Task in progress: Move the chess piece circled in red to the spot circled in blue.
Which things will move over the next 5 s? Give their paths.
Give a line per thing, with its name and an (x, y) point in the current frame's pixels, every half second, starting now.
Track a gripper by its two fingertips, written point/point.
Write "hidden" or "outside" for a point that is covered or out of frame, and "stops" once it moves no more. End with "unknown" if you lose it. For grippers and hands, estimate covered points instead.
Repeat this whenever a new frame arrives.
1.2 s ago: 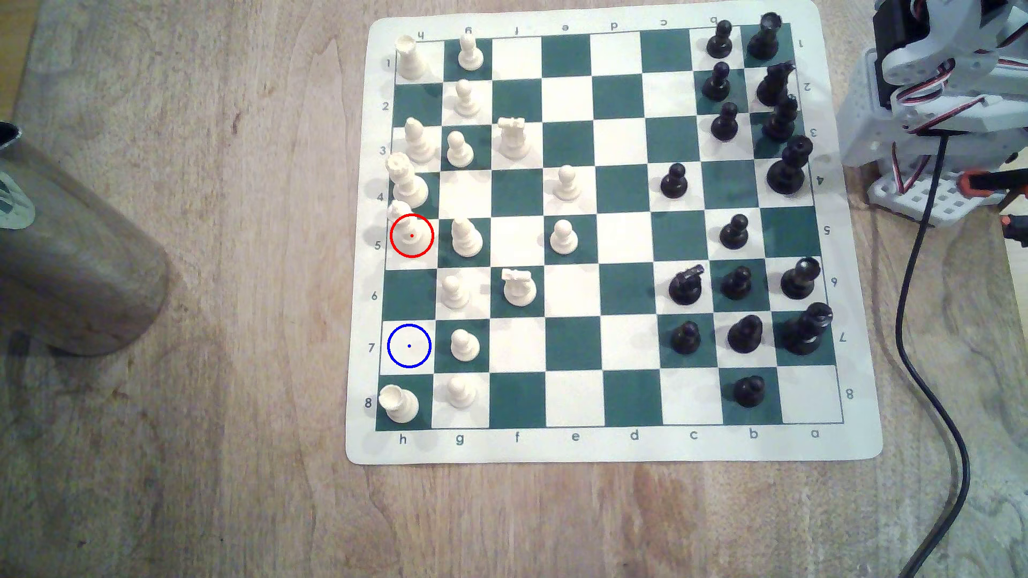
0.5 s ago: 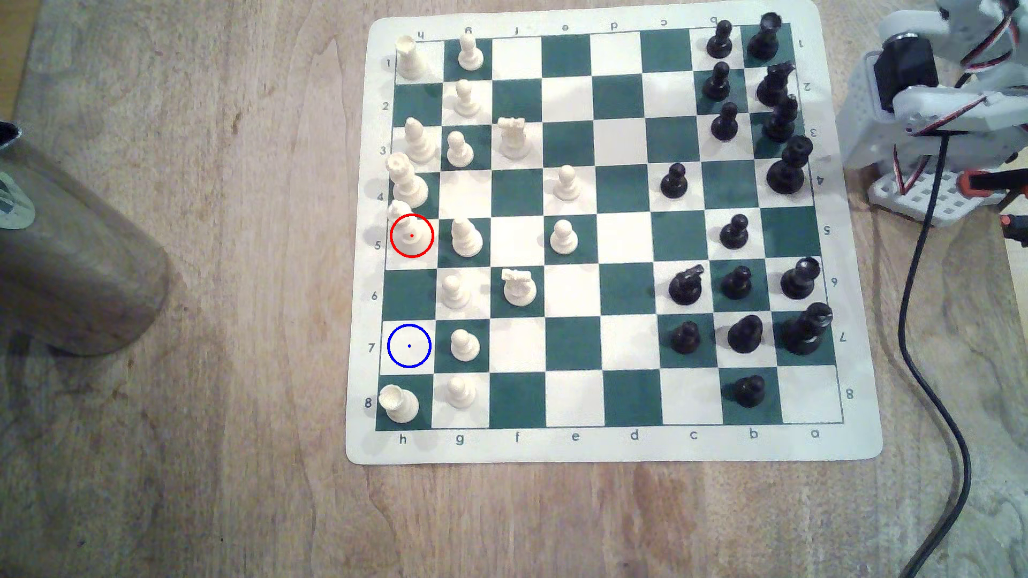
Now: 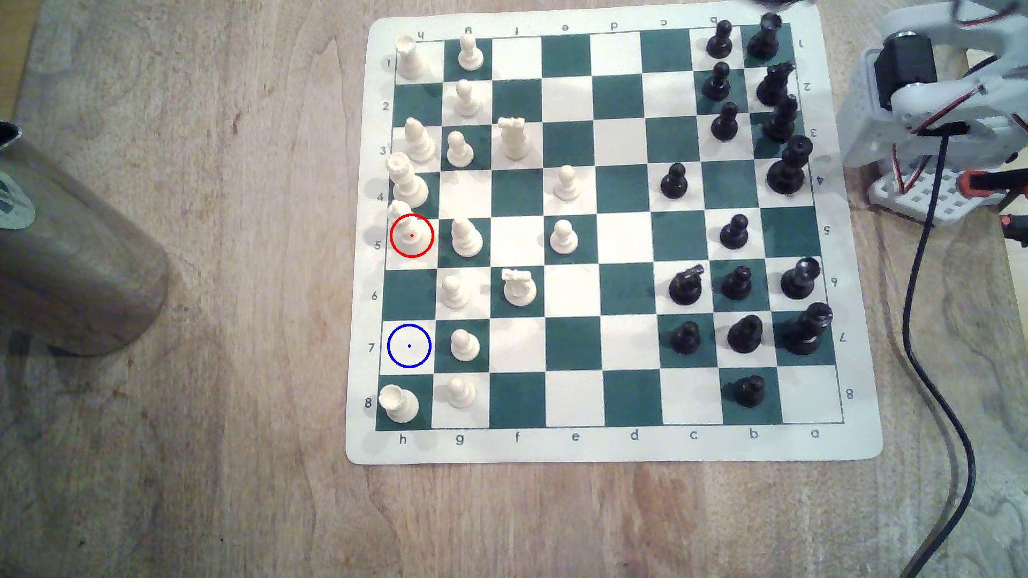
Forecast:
white chess king: (408, 228) (408, 228) (408, 228) (408, 228) (408, 228) (408, 228) (408, 228) (408, 228) (397, 280) (382, 345) (400, 342)
gripper: outside (505, 144)/(501, 128) (440, 180)/(436, 157) (429, 212)/(426, 191) (409, 225)/(406, 198) (396, 217)/(394, 191) (389, 215)/(388, 198) (392, 216)/(391, 203) (390, 223)/(387, 209) (375, 337)/(369, 323) (383, 344)/(379, 330)

